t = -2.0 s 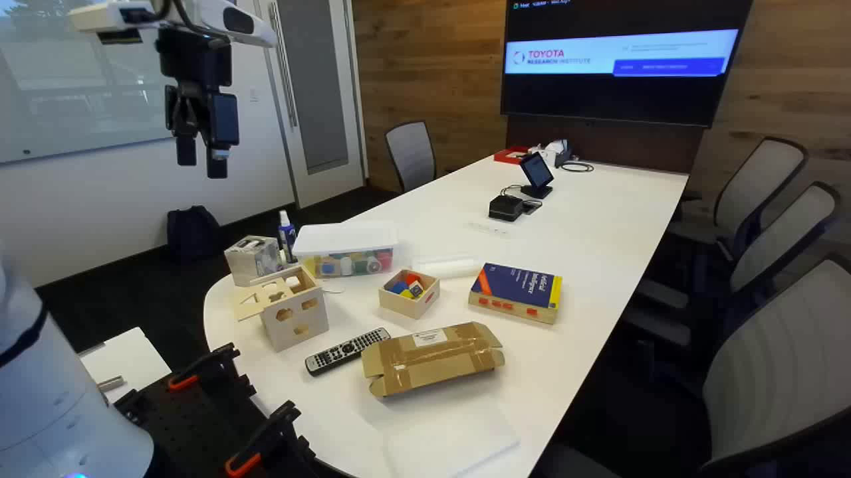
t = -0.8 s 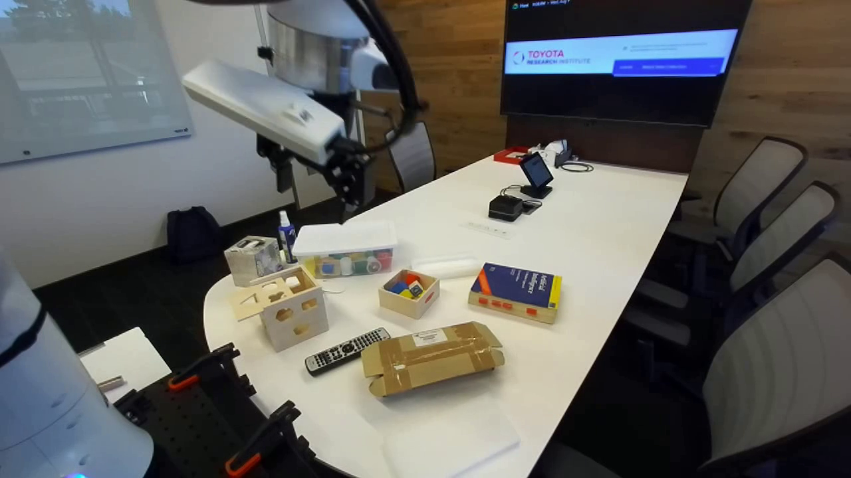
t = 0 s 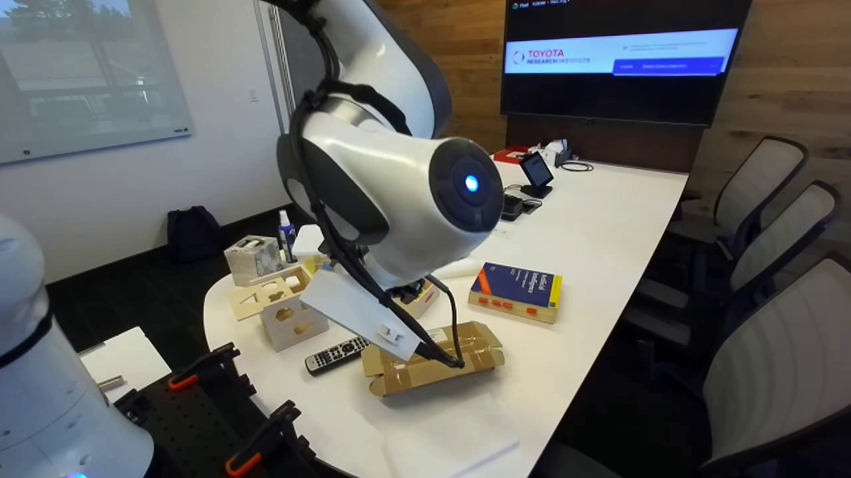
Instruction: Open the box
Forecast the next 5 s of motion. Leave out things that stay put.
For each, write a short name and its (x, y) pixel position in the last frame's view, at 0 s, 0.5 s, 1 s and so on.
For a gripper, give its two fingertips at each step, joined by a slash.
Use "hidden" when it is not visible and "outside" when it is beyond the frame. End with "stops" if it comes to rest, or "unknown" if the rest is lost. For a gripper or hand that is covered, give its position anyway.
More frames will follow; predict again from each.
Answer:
brown cardboard box: (433, 358) (433, 358) (433, 358) (433, 358) (433, 358) (433, 358) (433, 358) (433, 357) (431, 352) (428, 347) (425, 343)
gripper: (384, 293)/(337, 265) (395, 335)/(354, 309) (416, 372)/(380, 345) (427, 389)/(392, 363) (432, 399)/(400, 372) (433, 395)/(403, 369) (431, 393)/(401, 368) (432, 387)/(402, 363) (436, 362)/(403, 344) (428, 325)/(393, 314) (409, 297)/(376, 290)

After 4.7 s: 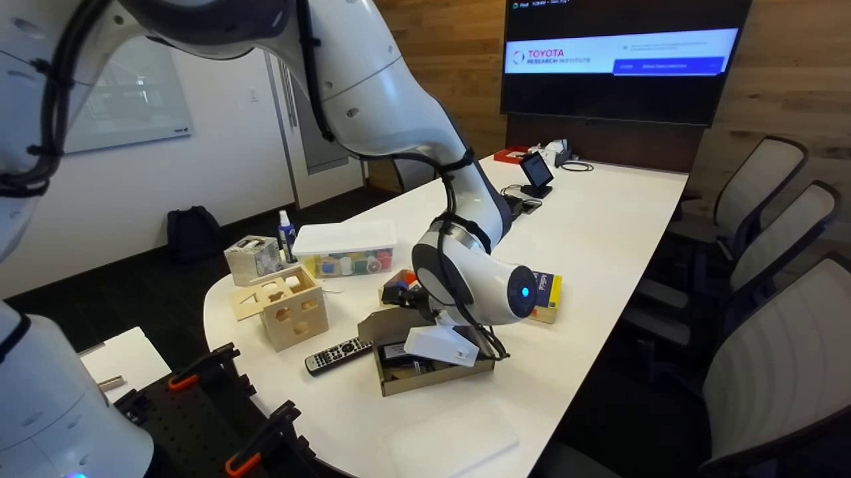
brown cardboard box: (427, 345) (424, 341) (422, 337) (420, 335) (419, 335) (419, 334) (418, 328) (415, 318) (418, 321) stops
gripper: (421, 313)/(387, 304) (406, 293)/(373, 287) (400, 282)/(368, 278) (393, 291)/(363, 287) (401, 316)/(371, 310) (403, 325)/(373, 319) (403, 328)/(373, 324) (402, 331)/(373, 326) (406, 328)/(377, 322) (415, 316)/(385, 313) (411, 304)/(378, 301)

